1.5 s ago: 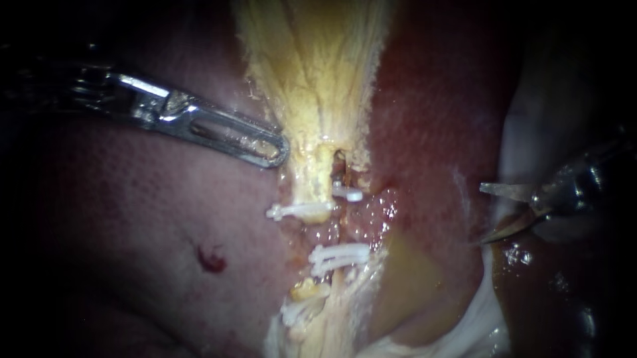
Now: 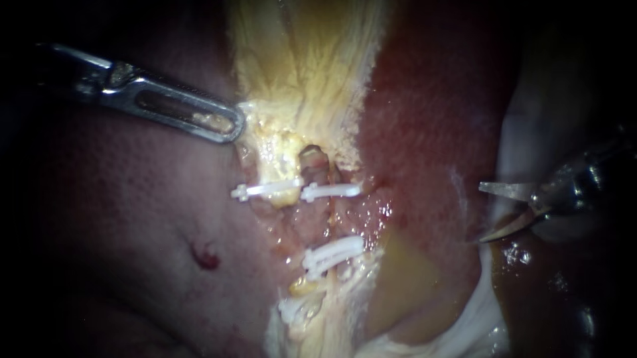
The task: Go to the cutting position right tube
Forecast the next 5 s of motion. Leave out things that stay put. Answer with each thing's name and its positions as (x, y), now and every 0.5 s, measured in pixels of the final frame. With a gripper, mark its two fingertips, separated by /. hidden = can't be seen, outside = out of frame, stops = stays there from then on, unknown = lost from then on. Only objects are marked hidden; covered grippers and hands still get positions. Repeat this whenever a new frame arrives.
right gripper: (479, 186)/(479, 242) (462, 187)/(462, 242) (417, 193)/(414, 249) (354, 206)/(349, 263) (338, 217)/(329, 270) (330, 216)/(319, 264) (310, 220)/(310, 268) (290, 224)/(300, 273) (275, 225)/(285, 273) (267, 228)/(280, 277) (263, 229)/(279, 280)

